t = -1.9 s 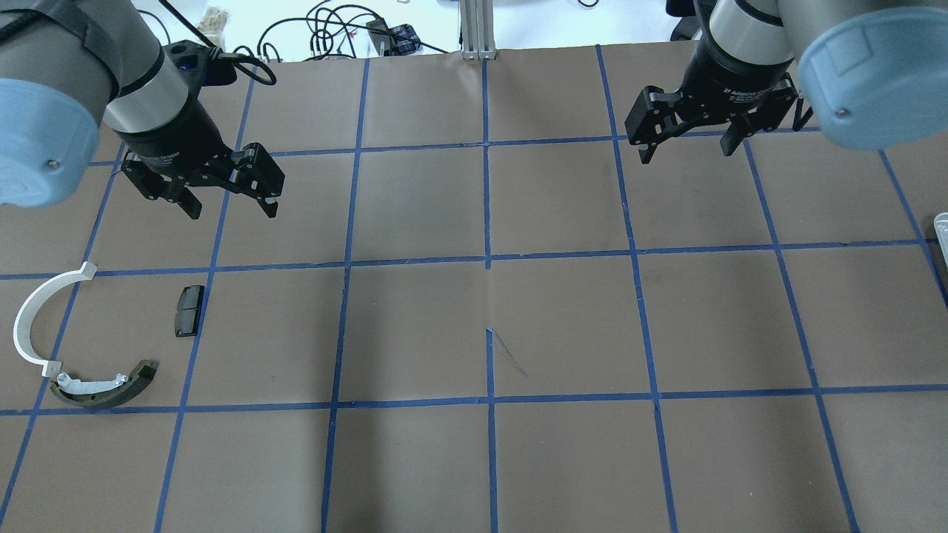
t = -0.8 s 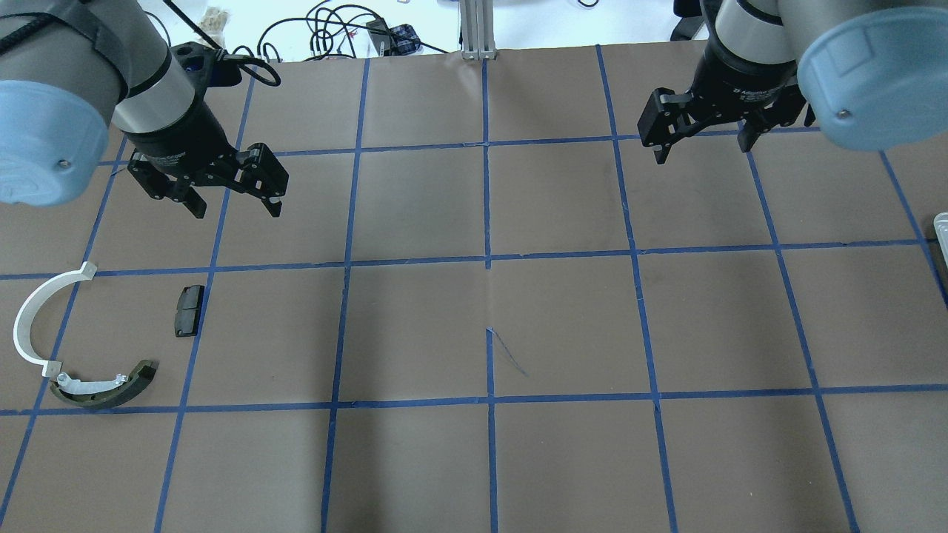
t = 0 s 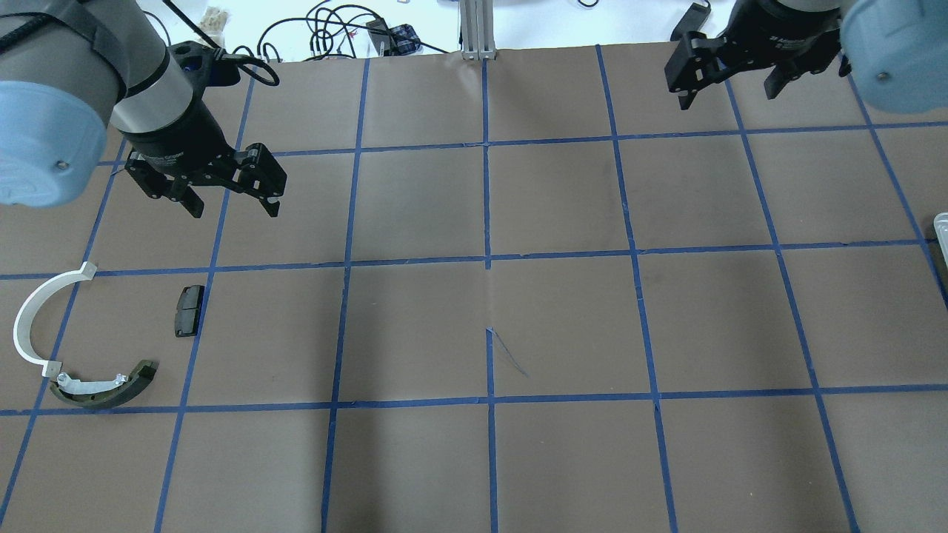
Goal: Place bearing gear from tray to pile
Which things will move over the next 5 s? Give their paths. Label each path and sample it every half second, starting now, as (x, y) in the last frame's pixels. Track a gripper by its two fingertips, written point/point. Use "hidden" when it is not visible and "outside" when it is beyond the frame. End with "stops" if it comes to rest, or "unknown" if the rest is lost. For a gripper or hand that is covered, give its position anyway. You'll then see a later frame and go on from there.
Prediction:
robot's right gripper: (689, 101)/(769, 92) (806, 105)/(883, 95) (936, 160)/outside outside outside outside outside outside outside outside outside

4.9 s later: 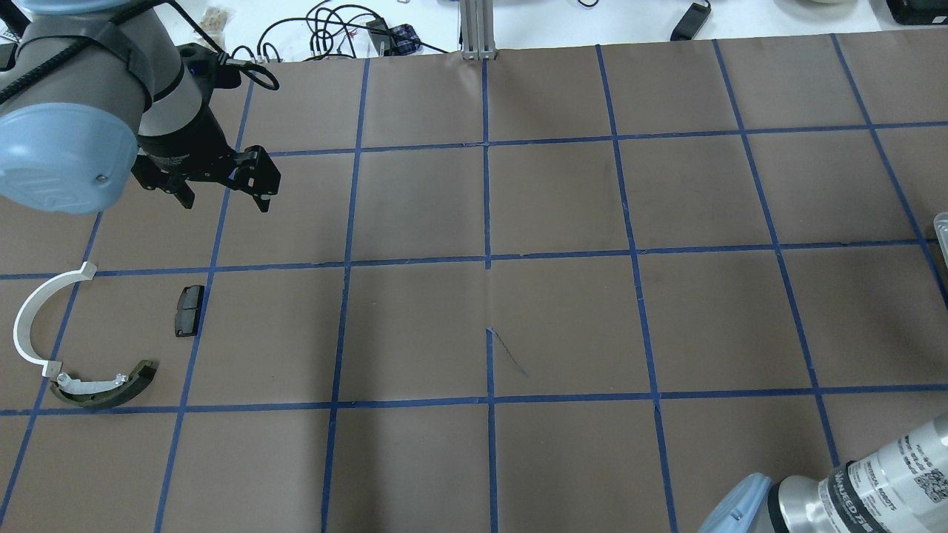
small black bearing gear: hidden hidden hidden hidden hidden (884, 216) (754, 240) (601, 279) (488, 313) (472, 321) (472, 321)
robot's left gripper: (195, 203)/(264, 206) (193, 199)/(262, 201) (194, 199)/(262, 201) (192, 198)/(262, 200) (192, 200)/(262, 202) (192, 200)/(261, 202) (198, 205)/(266, 207) (217, 200)/(284, 200) (224, 199)/(290, 199) (229, 222)/(294, 221) (284, 237)/(346, 238)
robot's right gripper: outside outside outside outside outside (923, 214)/(939, 218) (741, 234)/(757, 238) (577, 280)/(592, 283) (477, 312)/(491, 313) (460, 290)/(493, 292) (541, 229)/(595, 228)

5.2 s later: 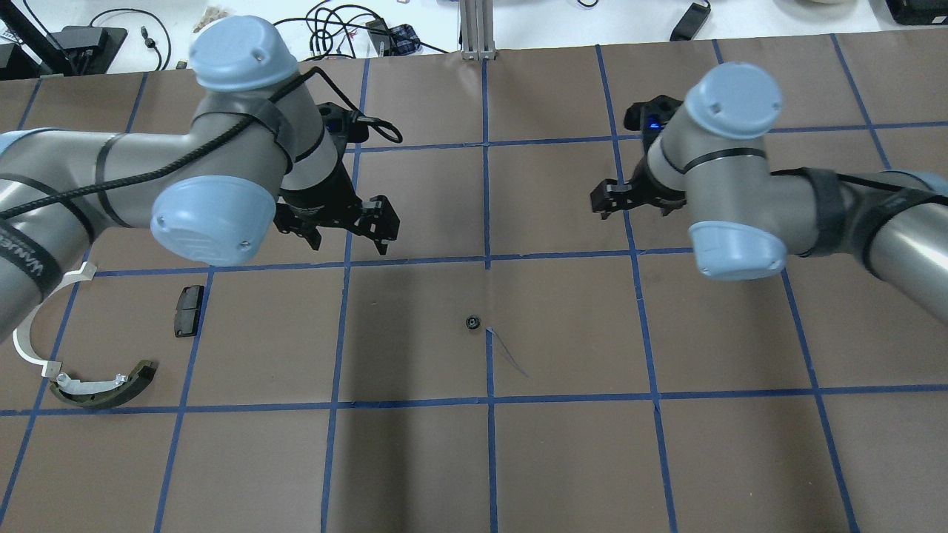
small black bearing gear: (472, 321) (472, 321) (472, 321) (472, 321) (472, 321) (460, 307) (439, 282) (402, 254) (259, 205) (150, 237) (123, 278)
robot's left gripper: (321, 244)/(382, 248) (394, 265)/(451, 272) (432, 292)/(482, 301) (442, 308)/(487, 317) (452, 320)/(478, 325) (459, 323)/(477, 327) (460, 314)/(473, 317) (400, 249)/(414, 252) (256, 206)/(270, 208) (140, 238)/(153, 239) (114, 277)/(127, 278)
robot's right gripper: (608, 213)/(664, 210) (799, 209)/(859, 202) (943, 251)/outside outside outside outside outside outside outside outside outside

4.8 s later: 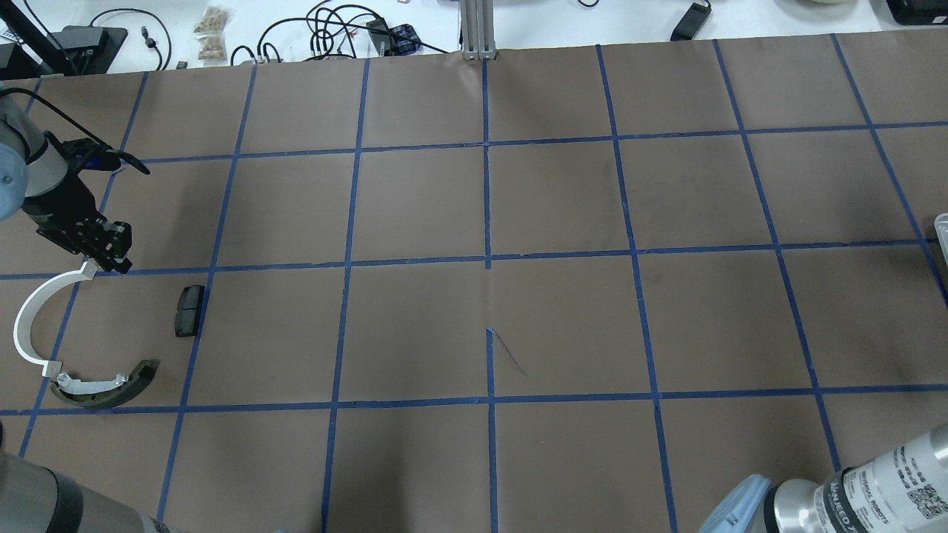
small black bearing gear: (118, 268) (129, 295) (130, 308) (133, 315) (136, 315) (136, 315) (136, 315) (136, 315) (136, 315) (136, 315) hidden
small black bearing gear: hidden hidden (772, 198) (696, 210) (558, 244) (470, 283) (450, 296) stops
robot's left gripper: (114, 267)/(127, 268) (124, 294)/(136, 295) (126, 313)/(137, 314) (116, 311)/(142, 314) (95, 292)/(143, 298) (107, 243)/(160, 250) (157, 223)/(214, 227) (231, 220)/(289, 223) (323, 236)/(381, 234) (395, 264)/(449, 263) (420, 286)/(471, 289)
robot's right gripper: outside outside (834, 200)/(849, 198) (689, 204)/(704, 203) (546, 244)/(561, 246) (463, 284)/(477, 286) (444, 286)/(461, 289) (481, 226)/(535, 230) (620, 175)/(689, 171) (653, 160)/(729, 152) (647, 164)/(721, 157)

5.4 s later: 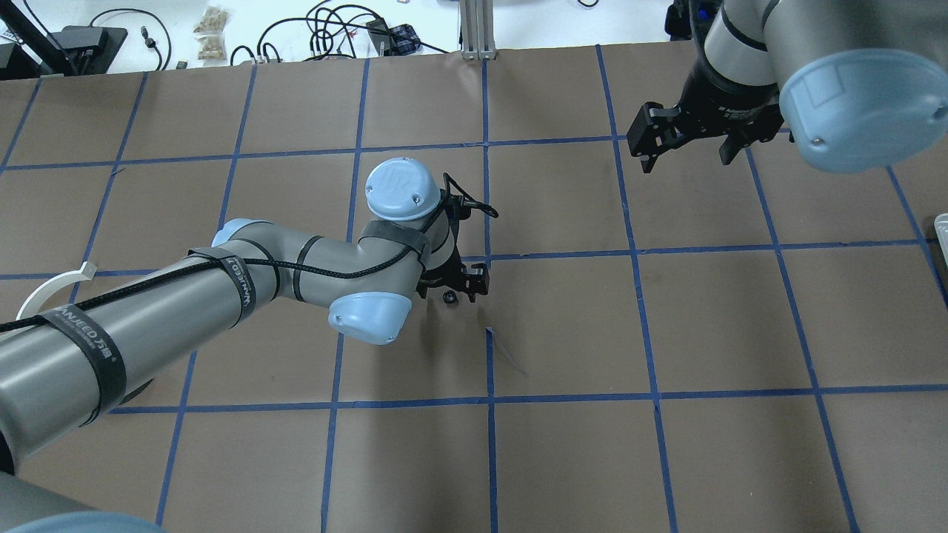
small black bearing gear: (449, 296) (449, 296) (449, 296) (445, 293) (413, 276) (326, 256) (208, 259) (127, 285) (108, 309) (116, 318) (117, 318)
robot's left gripper: (425, 292)/(473, 296) (433, 291)/(473, 295) (446, 294)/(463, 296) (445, 296)/(461, 297) (425, 273)/(438, 274) (318, 242)/(330, 243) (200, 245)/(213, 246) (107, 282)/(119, 283) (108, 307)/(119, 308) (114, 312)/(126, 313) (116, 312)/(127, 313)

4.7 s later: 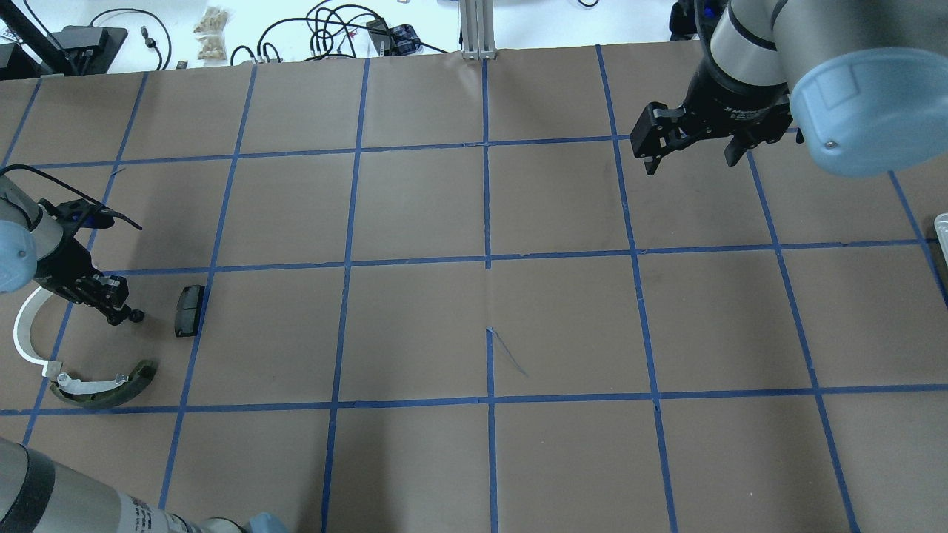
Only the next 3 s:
robot's left gripper: (115, 313)/(126, 314) (116, 312)/(127, 312) (99, 305)/(136, 309) (100, 263)/(150, 270) (141, 216)/(201, 222) (211, 207)/(276, 215) (231, 228)/(301, 231)

